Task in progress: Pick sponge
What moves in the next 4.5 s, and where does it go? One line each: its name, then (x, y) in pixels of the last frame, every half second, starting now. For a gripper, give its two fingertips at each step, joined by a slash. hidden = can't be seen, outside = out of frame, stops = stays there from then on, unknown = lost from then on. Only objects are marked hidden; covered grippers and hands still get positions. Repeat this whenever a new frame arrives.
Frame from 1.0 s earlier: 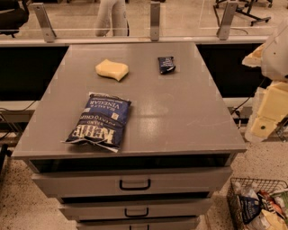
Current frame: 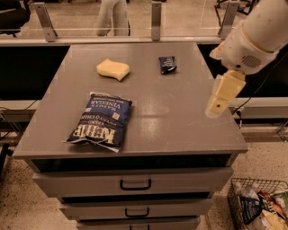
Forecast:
yellow sponge: (112, 70) (112, 70) (112, 70) (112, 70) (112, 70) (112, 70) (111, 69) (109, 67) (106, 65) (105, 59)
robot gripper: (212, 116)/(208, 112) (180, 88)/(178, 84) (170, 78)/(168, 75) (158, 80)/(156, 76) (133, 81)/(132, 76) (120, 79)/(120, 74) (114, 78)/(114, 72) (110, 77)/(111, 71) (111, 73)/(111, 66) (111, 67)/(111, 61)

